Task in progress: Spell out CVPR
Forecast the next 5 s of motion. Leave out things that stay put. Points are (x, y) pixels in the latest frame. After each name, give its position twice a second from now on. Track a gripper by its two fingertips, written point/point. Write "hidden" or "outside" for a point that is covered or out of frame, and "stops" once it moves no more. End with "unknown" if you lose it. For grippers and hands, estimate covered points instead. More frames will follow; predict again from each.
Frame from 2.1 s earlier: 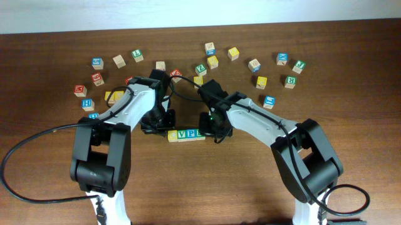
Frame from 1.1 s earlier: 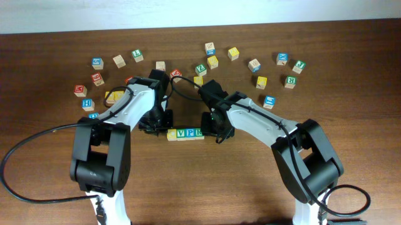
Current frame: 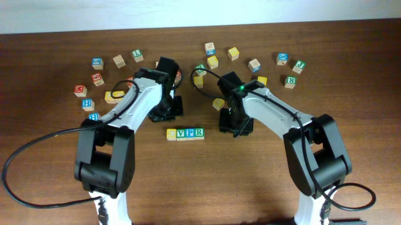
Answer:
robot's left gripper: (172, 120)/(172, 120) (171, 127)/(171, 127) (171, 128)/(171, 128) (169, 127)/(169, 127) (161, 138)/(161, 138) (165, 137)/(165, 137) (158, 138)/(165, 136) (157, 138)/(163, 137) (146, 141)/(154, 141) (90, 162)/(127, 149) (91, 179)/(128, 164)
robot's right gripper: (224, 131)/(236, 133) (224, 131)/(236, 133) (224, 131)/(236, 133) (224, 131)/(236, 133) (213, 134)/(216, 134) (206, 135)/(207, 135) (206, 134)/(211, 135) (205, 135)/(212, 136) (220, 137)/(229, 137) (250, 149)/(287, 148) (275, 165)/(315, 166)

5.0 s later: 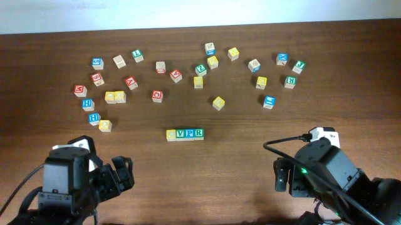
robot's left gripper: (91, 179)/(127, 164) (92, 179)/(128, 165) (92, 179)/(129, 165) (92, 179)/(129, 165) (92, 179)/(129, 165) (92, 179)/(129, 165) (92, 181)/(129, 167) (113, 153)/(149, 158) (98, 143)/(135, 146) (94, 144)/(129, 143) (95, 145)/(129, 142)
robot's right gripper: (276, 165)/(315, 166) (280, 159)/(320, 162) (273, 129)/(304, 127) (273, 136)/(303, 131) (282, 136)/(315, 133) stops

